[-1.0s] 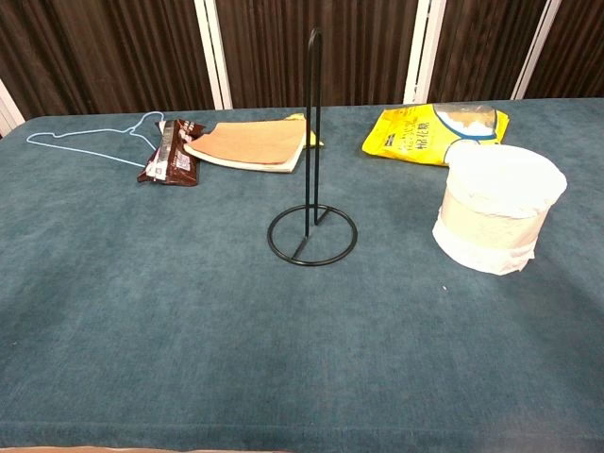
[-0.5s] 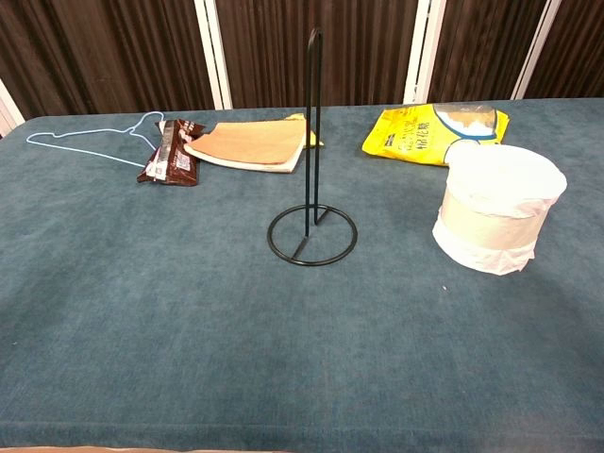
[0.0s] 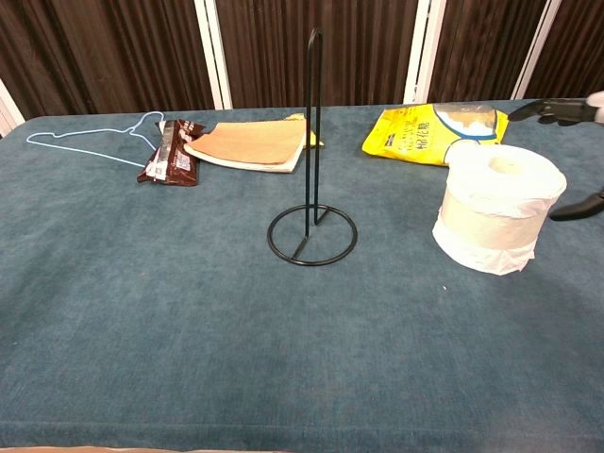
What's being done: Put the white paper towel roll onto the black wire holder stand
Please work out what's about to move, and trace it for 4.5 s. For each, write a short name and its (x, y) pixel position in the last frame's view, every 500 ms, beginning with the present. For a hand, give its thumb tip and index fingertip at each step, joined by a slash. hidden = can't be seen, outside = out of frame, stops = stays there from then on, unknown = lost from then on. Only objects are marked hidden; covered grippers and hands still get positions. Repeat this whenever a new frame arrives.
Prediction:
white paper towel roll: (498, 208) (498, 208) (499, 212) (489, 126) (416, 8) (336, 3) (326, 26) (332, 83) (320, 196) (319, 202)
right robot hand: (551, 216)/(509, 118) (516, 210)/(485, 128) (511, 216)/(487, 151) (508, 130)/(491, 51) outside outside outside (331, 37)/(327, 0) (366, 43)/(355, 0) (461, 74)/(453, 0)

